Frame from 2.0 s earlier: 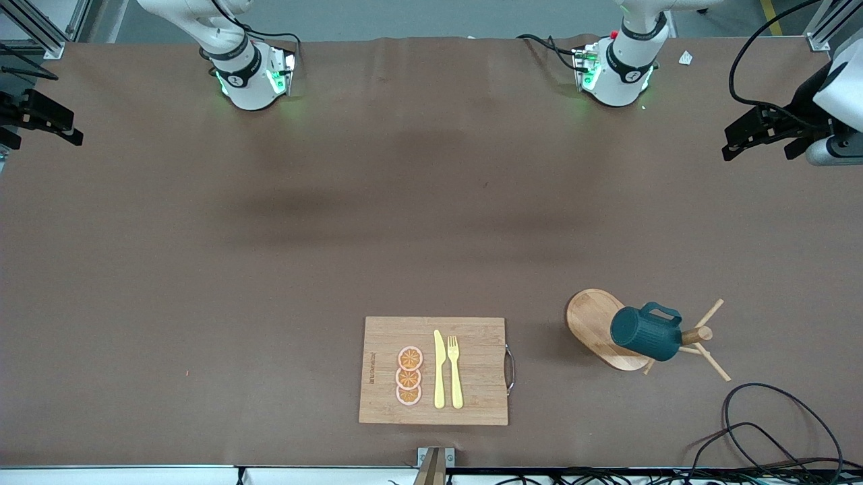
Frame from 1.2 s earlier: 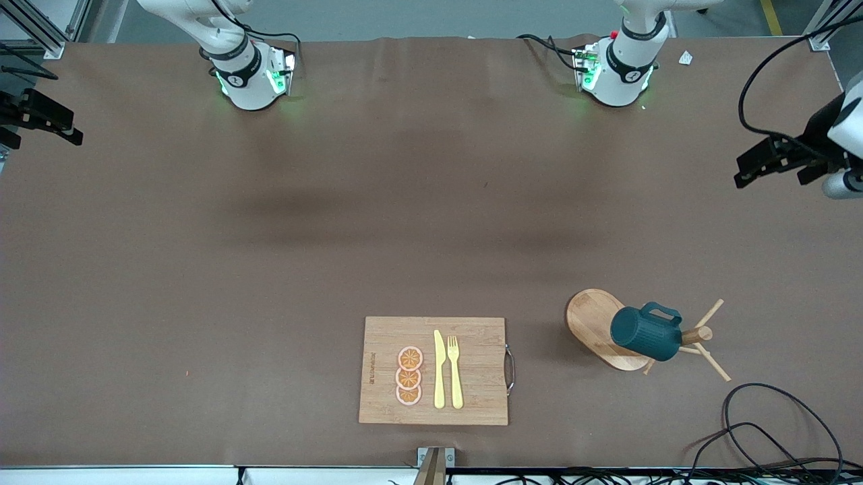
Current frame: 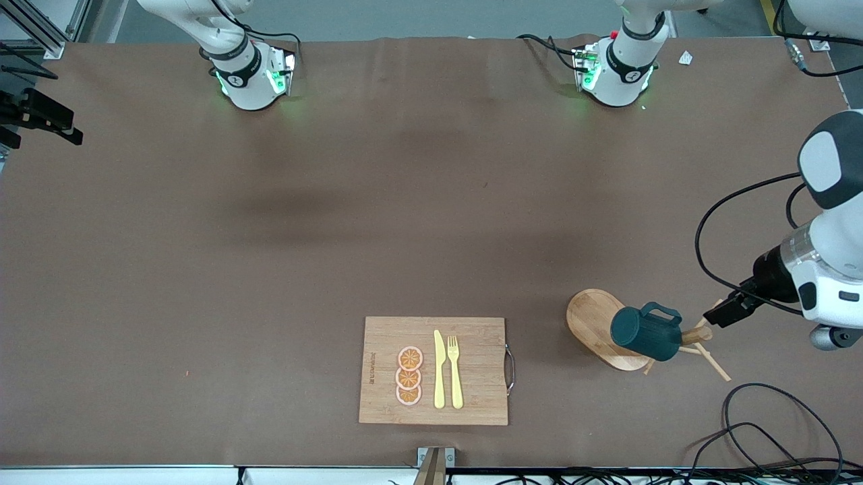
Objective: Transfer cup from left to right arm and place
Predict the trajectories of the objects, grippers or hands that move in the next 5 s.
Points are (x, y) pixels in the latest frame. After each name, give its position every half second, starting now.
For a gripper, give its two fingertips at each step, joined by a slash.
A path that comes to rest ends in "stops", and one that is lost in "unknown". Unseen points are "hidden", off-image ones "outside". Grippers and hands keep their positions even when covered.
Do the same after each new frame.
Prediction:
robot's left gripper: (709, 319)/(742, 290) (689, 346)/(718, 316) (657, 349)/(683, 317) (653, 355)/(678, 322) (646, 358)/(668, 324) (637, 358)/(658, 323) stops

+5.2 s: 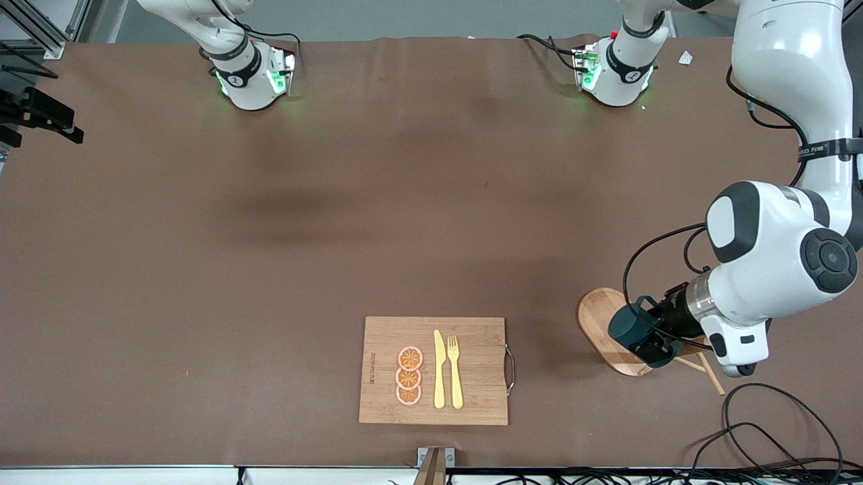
dark teal cup: (639, 333) (607, 315) (539, 292) (464, 284) (421, 283) (390, 277) (381, 266) (379, 258) (378, 251) stops
robot's left gripper: (634, 349)/(649, 317) (604, 334)/(620, 302) (526, 302)/(549, 274) (434, 283)/(467, 266) (388, 281)/(425, 279) (366, 271)/(402, 271) (362, 258)/(394, 259) (365, 252)/(396, 255) (363, 249)/(393, 253) (356, 226)/(389, 231) (361, 186)/(393, 182)
robot's right gripper: (22, 142)/(80, 138) (22, 142)/(80, 138) (22, 142)/(80, 138) (21, 142)/(79, 138) (15, 140)/(74, 137) (24, 152)/(81, 149) (35, 173)/(88, 172) (45, 191)/(96, 190) (49, 199)/(98, 199) (56, 205)/(105, 206) (114, 235)/(158, 239)

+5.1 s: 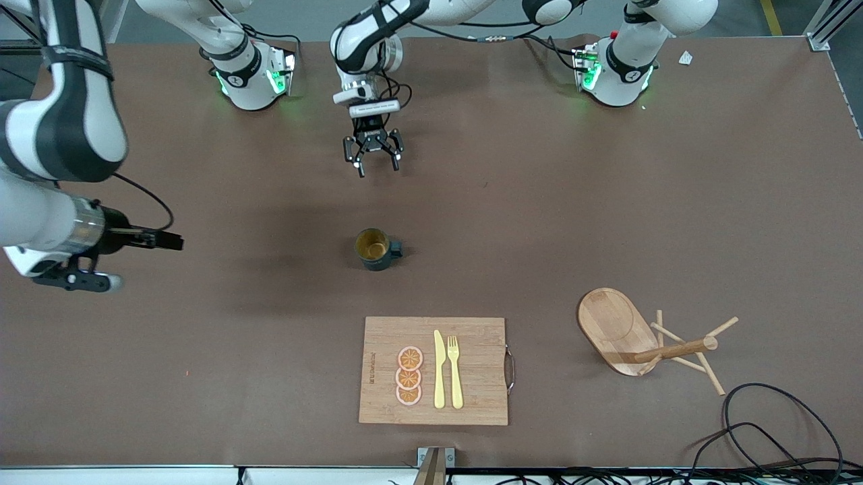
dark teal cup: (376, 249) (376, 249) (376, 249) (376, 249) (376, 249) (376, 249) (376, 249) (375, 247) (361, 243) (297, 241) (232, 248)
robot's left gripper: (364, 175)/(395, 168) (373, 157)/(403, 146) (415, 159)/(444, 140) (479, 192)/(508, 162) (576, 240)/(609, 208) (674, 262)/(720, 237) (723, 254)/(781, 241) (728, 235)/(789, 232) (717, 188)/(774, 190) (711, 175)/(767, 177) (709, 174)/(767, 177)
robot's right gripper: (137, 240)/(180, 245) (203, 242)/(242, 256) (268, 233)/(298, 260) (300, 230)/(320, 264) (341, 224)/(352, 259) (358, 216)/(365, 250) (365, 222)/(369, 241) (369, 230)/(370, 232) (347, 235)/(349, 236) (278, 243)/(281, 243) (215, 259)/(216, 257)

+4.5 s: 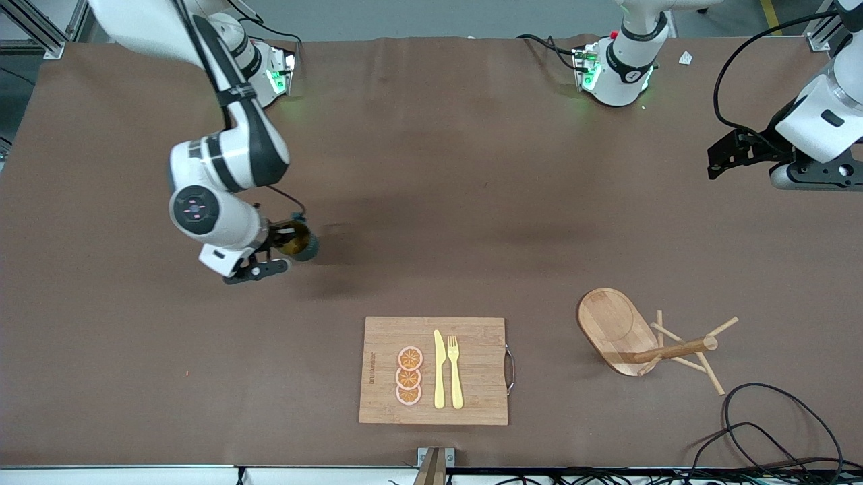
dark teal cup: (295, 241) (231, 248) (189, 266) (187, 267) (196, 264) stops
robot's right gripper: (276, 244)/(278, 243) (213, 260)/(214, 258) (167, 279)/(168, 276) (179, 284)/(179, 282) (185, 280)/(185, 277) (183, 284)/(184, 256) (153, 279)/(167, 241) (136, 259)/(171, 230) (98, 228)/(146, 219) (52, 207)/(103, 209) (49, 207)/(103, 209)

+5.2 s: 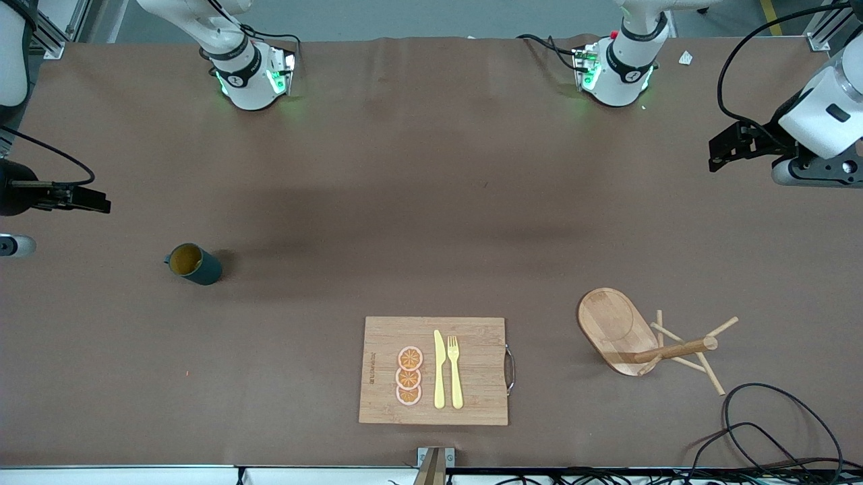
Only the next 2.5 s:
robot's left gripper: (712, 168)/(770, 170) (712, 170)/(769, 173) (711, 171)/(769, 174) (711, 180)/(769, 183) (697, 184)/(753, 182) (700, 183)/(757, 180)
robot's right gripper: (53, 205)/(107, 207) (54, 197)/(107, 201) (50, 159)/(103, 163) (44, 148)/(98, 151) (33, 139)/(89, 142) (30, 139)/(87, 140)

